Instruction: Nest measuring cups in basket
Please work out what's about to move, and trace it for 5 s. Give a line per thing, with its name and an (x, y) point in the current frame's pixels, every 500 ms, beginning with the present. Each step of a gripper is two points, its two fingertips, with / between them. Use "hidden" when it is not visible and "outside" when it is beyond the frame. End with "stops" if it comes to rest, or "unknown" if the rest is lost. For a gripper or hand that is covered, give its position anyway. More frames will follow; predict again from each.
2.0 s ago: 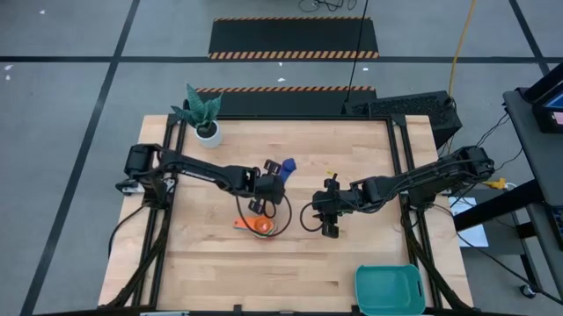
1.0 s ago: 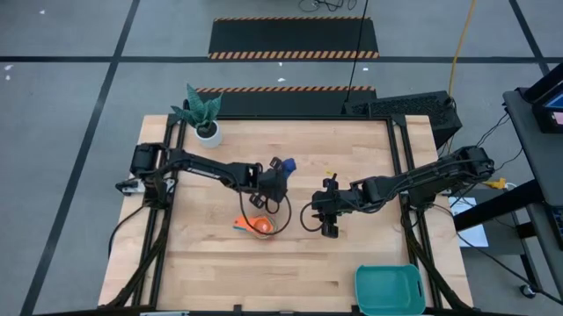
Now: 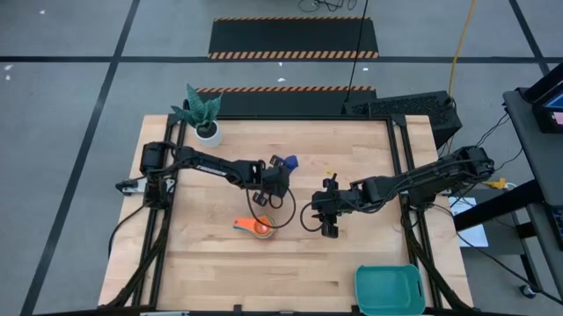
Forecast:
dark blue measuring cup: (289, 168) (290, 164) (290, 163) (292, 161) (295, 155) (302, 158) (294, 172) (284, 197) (277, 213) stops
robot's left gripper: (279, 178)/(277, 183) (280, 169)/(278, 173) (283, 173)/(282, 178) (285, 170)/(284, 174) (284, 167)/(284, 168) (289, 168)/(288, 168) (275, 177)/(275, 178) (258, 203)/(258, 204) (251, 216)/(251, 216) (249, 220)/(248, 220) (248, 221)/(248, 221)
robot's right gripper: (312, 216)/(313, 209) (312, 216)/(313, 209) (312, 216)/(313, 209) (313, 216)/(313, 209) (312, 216)/(313, 209) (318, 208)/(319, 202) (323, 194)/(326, 188) (306, 203)/(307, 195) (300, 216)/(299, 208) (294, 221)/(293, 212) (294, 222)/(293, 214)

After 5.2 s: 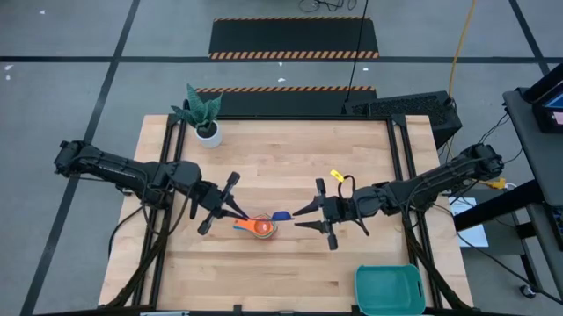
robot's left gripper: (249, 219)/(249, 219) (250, 217)/(250, 217) (254, 220)/(254, 221) (257, 213)/(253, 222) (258, 211)/(253, 227) (247, 226)/(244, 241) (249, 225)/(249, 233) (256, 215)/(255, 218) (256, 217)/(255, 217) (253, 222)/(252, 220) (252, 222)/(251, 222)
robot's right gripper: (295, 224)/(293, 216) (294, 224)/(293, 215) (294, 220)/(294, 219) (294, 219)/(294, 219) (302, 224)/(302, 224) (304, 228)/(304, 228) (301, 205)/(301, 205) (300, 210)/(300, 210) (293, 213)/(293, 213) stops

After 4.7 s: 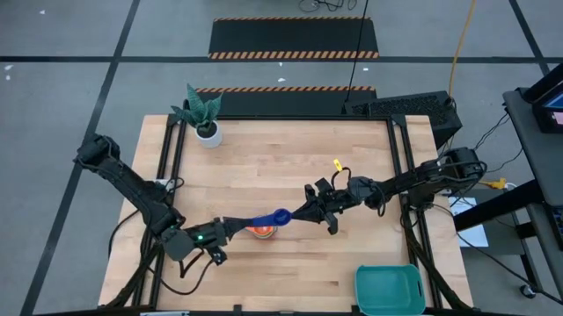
dark blue measuring cup: (273, 219) (268, 218) (261, 223) (253, 233) (258, 229) (260, 227) (259, 224) (257, 221) (256, 222) (257, 228) (254, 222)
robot's left gripper: (253, 221)/(252, 221) (252, 222)/(252, 222) (250, 222)/(250, 222) (239, 234)/(239, 234) (242, 229)/(242, 229) (245, 226)/(245, 226) (244, 223)/(244, 224) (242, 222)/(242, 223) (238, 225)/(237, 228) (237, 230)/(237, 233) (238, 224)/(237, 227)
robot's right gripper: (291, 216)/(291, 216) (290, 214)/(289, 212) (292, 213)/(287, 202) (299, 210)/(293, 196) stops

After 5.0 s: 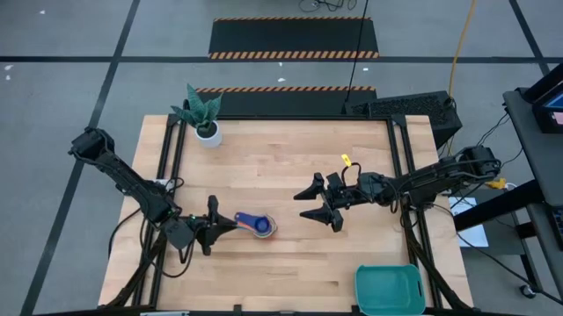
robot's left gripper: (238, 224)/(237, 227) (239, 216)/(238, 227) (246, 209)/(246, 221) (248, 214)/(247, 237) (249, 209)/(249, 232) (249, 212)/(249, 234) (249, 216)/(249, 230) (249, 217)/(249, 232) (242, 213)/(244, 230) (243, 217)/(243, 227) (243, 218)/(243, 226)

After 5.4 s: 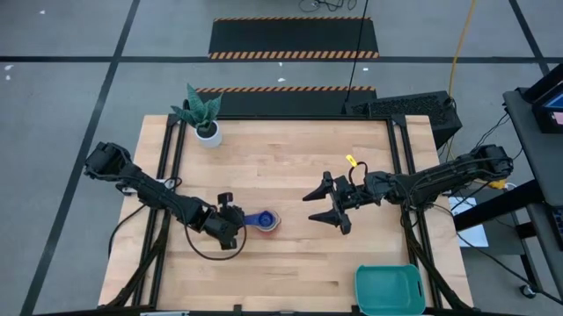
dark blue measuring cup: (259, 219) (260, 220) (263, 222) (269, 223) (276, 221) (277, 207) (280, 191) (281, 181) stops
orange measuring cup: (260, 221) (261, 222) (264, 223) (270, 225) (277, 223) (278, 210) (290, 204) (297, 200) stops
nested measuring cups with red outer cup: (265, 222) (266, 223) (269, 224) (275, 227) (283, 225) (281, 217) (279, 221) stops
robot's left gripper: (243, 216)/(244, 224) (244, 217)/(245, 224) (248, 218)/(248, 226) (253, 220)/(254, 228) (264, 220)/(264, 227) (262, 203)/(263, 210) (258, 208)/(258, 209) (258, 208)/(258, 210) stops
robot's right gripper: (308, 217)/(303, 200) (306, 214)/(302, 197) (311, 207)/(311, 189) (301, 234)/(304, 215) (325, 238)/(329, 218) (315, 217)/(321, 201) (308, 212)/(313, 197) (308, 210)/(313, 194) (308, 210)/(313, 195) (297, 214)/(302, 198) (274, 224)/(279, 207)

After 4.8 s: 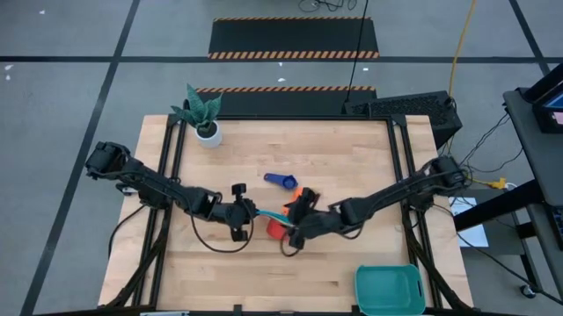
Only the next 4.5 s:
robot's left gripper: (259, 211)/(259, 213) (258, 212)/(258, 214) (259, 212)/(259, 214) (258, 212)/(259, 215) (258, 213)/(259, 215) (258, 217)/(258, 219) (258, 218)/(258, 221) (257, 220)/(257, 223) (255, 216)/(256, 228) (262, 219)/(263, 237)
robot's right gripper: (280, 222)/(285, 206) (274, 225)/(279, 208) (273, 226)/(278, 210) (269, 227)/(274, 211) (267, 224)/(272, 208) (267, 228)/(271, 215) (268, 232)/(272, 217) (269, 232)/(272, 221) stops

